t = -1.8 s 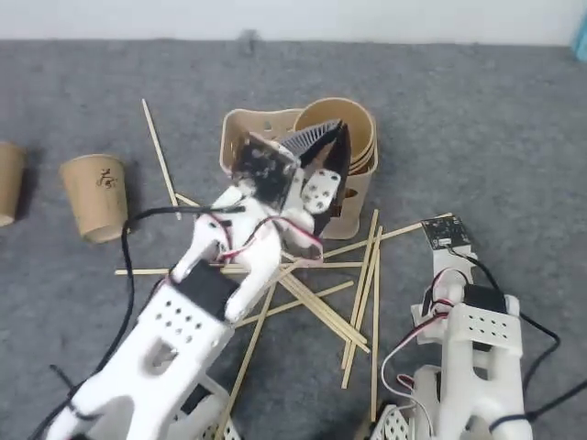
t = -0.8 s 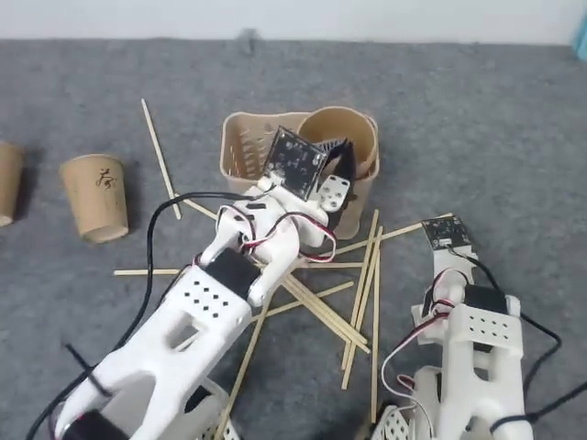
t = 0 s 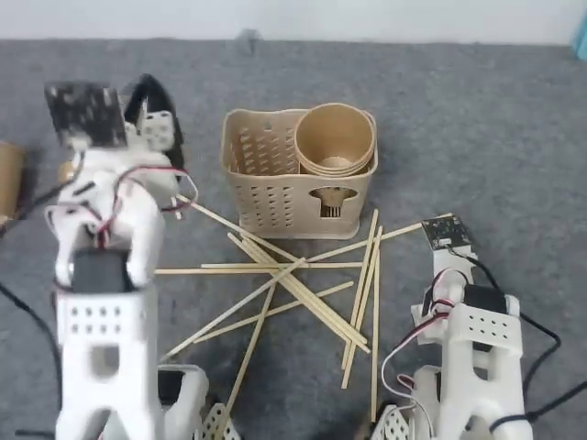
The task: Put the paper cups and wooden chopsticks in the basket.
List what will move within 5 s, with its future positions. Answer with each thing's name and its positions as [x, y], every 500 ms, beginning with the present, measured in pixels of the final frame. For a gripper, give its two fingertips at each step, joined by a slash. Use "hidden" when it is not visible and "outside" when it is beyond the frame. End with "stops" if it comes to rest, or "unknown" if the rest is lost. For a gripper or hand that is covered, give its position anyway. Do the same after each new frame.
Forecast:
brown paper cup: [95, 197] [95, 197] [95, 197] [95, 197] [95, 205] [94, 223] [87, 242] [73, 260] [67, 270] stops
left gripper: [144, 76]/[150, 76] [88, 112]/[95, 111] [90, 142]/[99, 140] [92, 158]/[101, 156] [94, 176]/[103, 175] [97, 200]/[106, 199] [88, 225]/[97, 225] [63, 247]/[71, 247] [51, 255]/[60, 255] [50, 259]/[60, 258] [83, 279]/[99, 284]

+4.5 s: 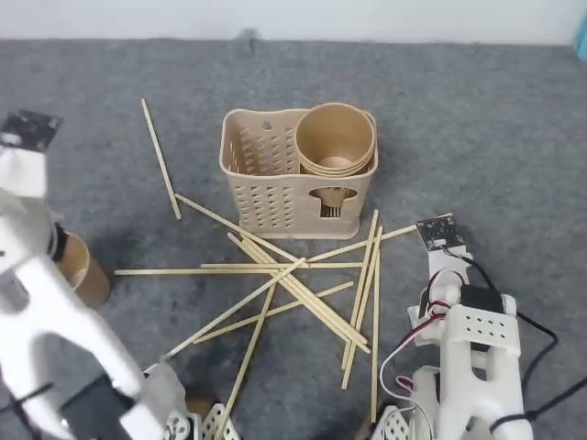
brown paper cup: [68, 272] [68, 272] hidden hidden hidden [88, 178] [161, 131] [267, 103] [311, 111] [320, 120] [327, 131]
left gripper: [50, 259]/[60, 258] [83, 279]/[99, 284] [92, 285]/[104, 289] [81, 278]/[89, 281] [64, 259]/[72, 262] [101, 214]/[108, 215] [194, 134]/[201, 136] [293, 113]/[300, 116] [334, 128]/[340, 133] [336, 122]/[343, 126] [336, 104]/[344, 108]

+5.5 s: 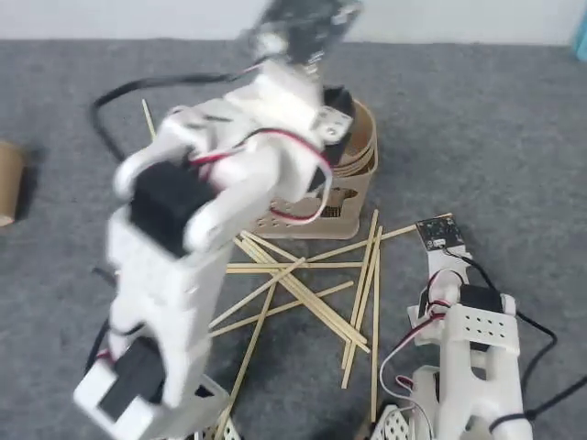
left gripper: [336, 87]/[345, 90] [334, 100]/[341, 103] [345, 131]/[351, 135] [347, 146]/[353, 149] [328, 140]/[335, 142] [180, 108]/[183, 108] [0, 71]/[0, 69] [0, 110]/[3, 107] [0, 147]/[4, 143] [0, 173]/[3, 170] [0, 200]/[0, 196]

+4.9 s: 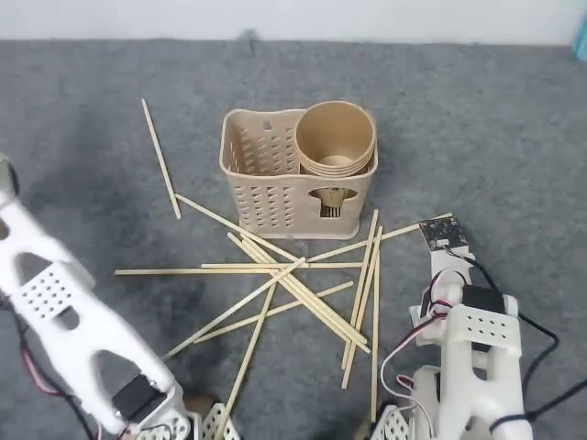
brown paper cup: hidden hidden hidden hidden hidden hidden hidden hidden [103, 123] [262, 76] [306, 81]
left gripper: [0, 200]/[0, 196] outside outside outside outside outside outside outside [128, 123]/[135, 124] [289, 76]/[296, 78] [338, 96]/[345, 98]

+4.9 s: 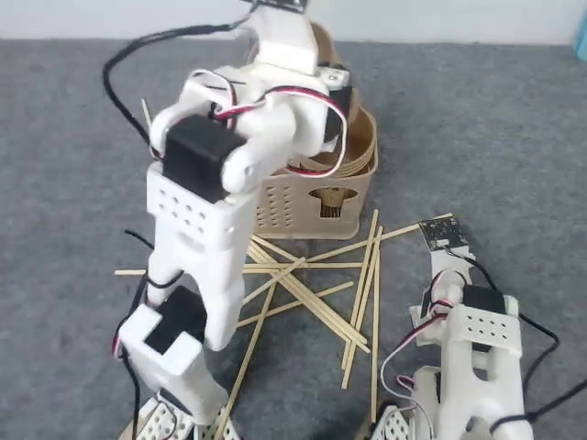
brown paper cup: [305, 78] [310, 93] [333, 111] [333, 123] [335, 138] stops
left gripper: [337, 93]/[344, 95] [341, 107]/[349, 110] [360, 135]/[366, 139] [347, 131]/[362, 141] [323, 92]/[357, 114] [314, 94]/[321, 96] [311, 126]/[318, 129] [258, 128]/[265, 130] [147, 188]/[153, 189] [143, 251]/[150, 252] [142, 248]/[150, 249]
right gripper: [429, 303]/[440, 303] [429, 303]/[440, 303] [429, 303]/[440, 303] [429, 303]/[440, 303] [429, 303]/[440, 303] [429, 303]/[440, 303] [428, 303]/[439, 303] [428, 303]/[439, 303] [424, 302]/[435, 302] [404, 292]/[417, 291] [374, 272]/[390, 270]

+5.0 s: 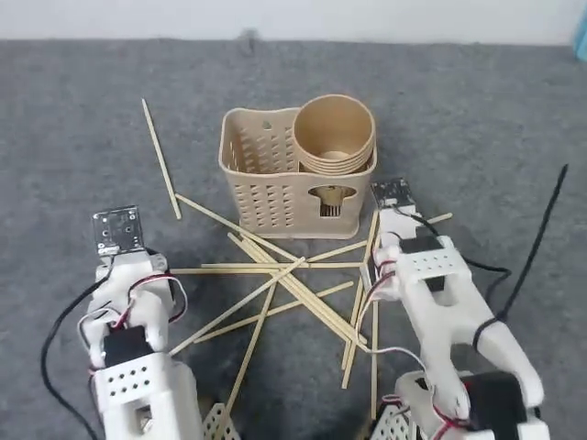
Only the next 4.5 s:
brown paper cup: [334, 143] [321, 147] [318, 148] [322, 148] [326, 148] stops
brown paper cup: [334, 137] [321, 141] [318, 143] [322, 142] [326, 142] stops
stack of brown paper cups: [334, 147] [321, 151] [318, 153] [322, 153] [326, 152] stops
beige plastic basket: [298, 170] [286, 172] [284, 174] [287, 175] stops
wooden chopstick: [375, 334] [375, 334] [384, 326] [400, 314] [415, 301] [436, 217] [409, 92] [316, 54] [283, 74] [279, 118]
wooden chopstick: [241, 231] [240, 233] [238, 236] [235, 240] [233, 244] stops
right gripper: [374, 272]/[390, 270] [368, 272]/[384, 270] [376, 267]/[391, 265] [395, 257]/[406, 256] [414, 248]/[422, 247] [449, 169]/[457, 170] [448, 55]/[460, 58] [348, 0]/[359, 0] [298, 15]/[309, 16] [280, 40]/[296, 40]

